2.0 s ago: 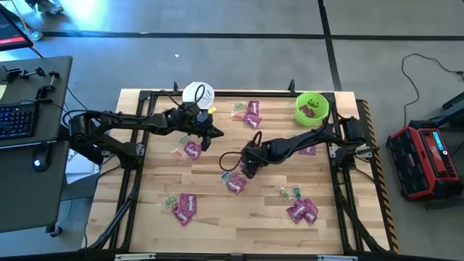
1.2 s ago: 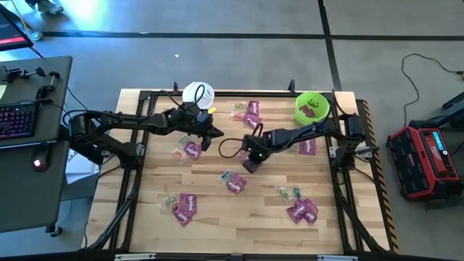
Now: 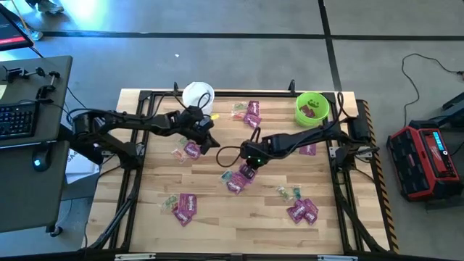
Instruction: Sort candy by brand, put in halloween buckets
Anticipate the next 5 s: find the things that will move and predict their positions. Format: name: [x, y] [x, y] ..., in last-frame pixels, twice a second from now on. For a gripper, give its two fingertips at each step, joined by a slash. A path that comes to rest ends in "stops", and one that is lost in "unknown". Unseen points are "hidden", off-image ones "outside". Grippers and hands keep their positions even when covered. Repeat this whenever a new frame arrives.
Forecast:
purple candy packet: [247, 173] [248, 176] [243, 176] [239, 168] [238, 160] [236, 160] [234, 159] [231, 157] [232, 154] [233, 151] [235, 139]
robot's left gripper: [220, 146]/[220, 146] [222, 154]/[223, 155] [229, 155]/[231, 157] [228, 154]/[230, 157] [228, 154]/[230, 156] [229, 156]/[231, 157] [225, 152]/[227, 154] [226, 152]/[228, 155] [230, 158]/[231, 160] [229, 154]/[229, 154] [232, 141]/[232, 141]
robot's right gripper: [248, 164]/[248, 164] [253, 171]/[253, 171] [250, 175]/[250, 175] [243, 164]/[243, 164] [246, 163]/[246, 163] [243, 164]/[243, 164] [241, 163]/[241, 163] [240, 162]/[240, 162] [237, 159]/[237, 159] [238, 157]/[238, 157] [242, 148]/[246, 144]

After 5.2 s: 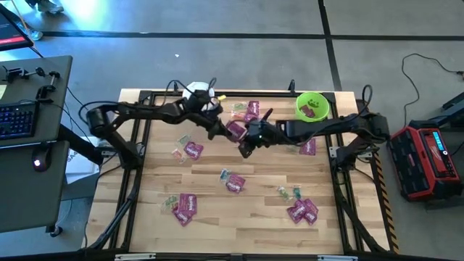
purple candy packet: [236, 132] [233, 127] [230, 123] [226, 118] [230, 117] [231, 117] [233, 112] [281, 110] [308, 109] stops
robot's left gripper: [231, 133]/[231, 133] [228, 122]/[228, 122] [226, 120]/[226, 120] [226, 121]/[225, 121] [230, 121]/[230, 121] [231, 120]/[231, 121] [232, 118]/[230, 121] [232, 108]/[230, 112] [234, 109]/[233, 114] stops
robot's right gripper: [240, 142]/[243, 138] [228, 130]/[231, 127] [229, 117]/[233, 113] [238, 112]/[243, 108] [232, 114]/[236, 110] [234, 109]/[234, 109] [236, 104]/[236, 104] [281, 88]/[281, 88] [316, 94]/[316, 94] [315, 95]/[315, 95] [310, 100]/[310, 100]

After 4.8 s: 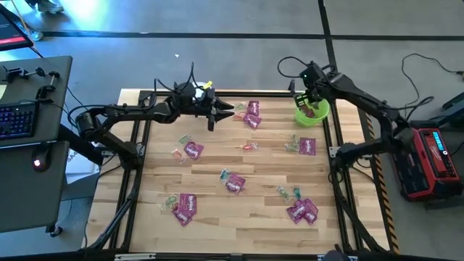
purple candy packet: [297, 212] [297, 212] [297, 212] [297, 212] [297, 212] [296, 212] [295, 212] [291, 214] [285, 216] [280, 218] [281, 217]
robot's right gripper: [311, 96]/[311, 96] [307, 103]/[313, 100] [303, 126]/[303, 126] [311, 181]/[311, 180] [302, 205]/[306, 197] [299, 206]/[304, 199] [297, 209]/[302, 202] [299, 205]/[300, 204] [295, 205]/[295, 205] [283, 214]/[285, 211] [279, 222]/[285, 213]

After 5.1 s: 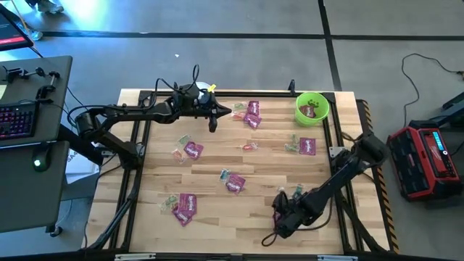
purple candy packet: [281, 217] [279, 216] [278, 216] hidden hidden hidden [307, 107] [307, 108] stops
robot's left gripper: [231, 111]/[231, 111] [230, 114]/[230, 114] [230, 114]/[230, 114] [230, 113]/[230, 113] [232, 113]/[232, 113] [232, 112]/[232, 112] [232, 111]/[232, 111] [232, 111]/[232, 111] [231, 110]/[231, 110] [228, 112]/[228, 112] [221, 114]/[221, 114]
robot's right gripper: [280, 221]/[285, 213] [276, 217]/[282, 208] [275, 219]/[277, 216] [275, 218]/[275, 218] [272, 143]/[273, 143] [304, 89]/[304, 89] [309, 105]/[309, 105] [307, 109]/[311, 109] [304, 96]/[310, 95] [283, 102]/[284, 102] [269, 123]/[269, 123]

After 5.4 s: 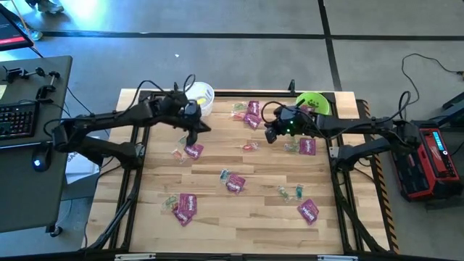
robot's left gripper: [210, 131]/[210, 131] [191, 164]/[191, 164] [182, 183]/[182, 183] [175, 191]/[175, 191] [176, 189]/[175, 191] [178, 189]/[178, 195] [177, 191]/[177, 199] [183, 192]/[182, 200] [183, 194]/[183, 201] [178, 200]/[178, 200] [179, 197]/[179, 200]
robot's right gripper: [265, 125]/[265, 125] [265, 124]/[265, 124] [263, 130]/[263, 130] [263, 134]/[263, 134] [262, 138]/[262, 138] stops

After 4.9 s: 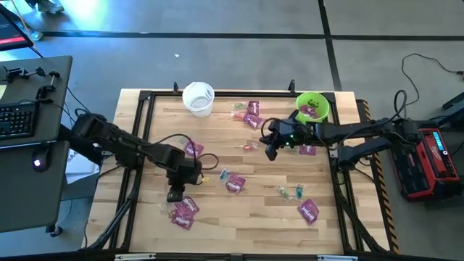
purple candy packet: [187, 207] [187, 207] [188, 208] [188, 210] [188, 210] [195, 206] [196, 206] [196, 206] [197, 205] [203, 200] [209, 192]
robot's left gripper: [180, 196]/[180, 197] [178, 196]/[181, 204] [179, 198]/[183, 207] [178, 200]/[181, 210] [179, 203]/[180, 207] [191, 195]/[191, 196] [198, 189]/[197, 191] [199, 191]/[198, 196] [199, 195]/[198, 197] [202, 189]/[202, 189] [209, 178]/[209, 178]
robot's right gripper: [260, 140]/[260, 140] [260, 142]/[260, 142] [260, 142]/[260, 142] [260, 142]/[260, 142] [260, 142]/[260, 142] [259, 144]/[259, 144] [256, 157]/[258, 154] [256, 159]/[259, 154] [257, 159]/[260, 154] [257, 161]/[260, 156] [245, 176]/[247, 170]

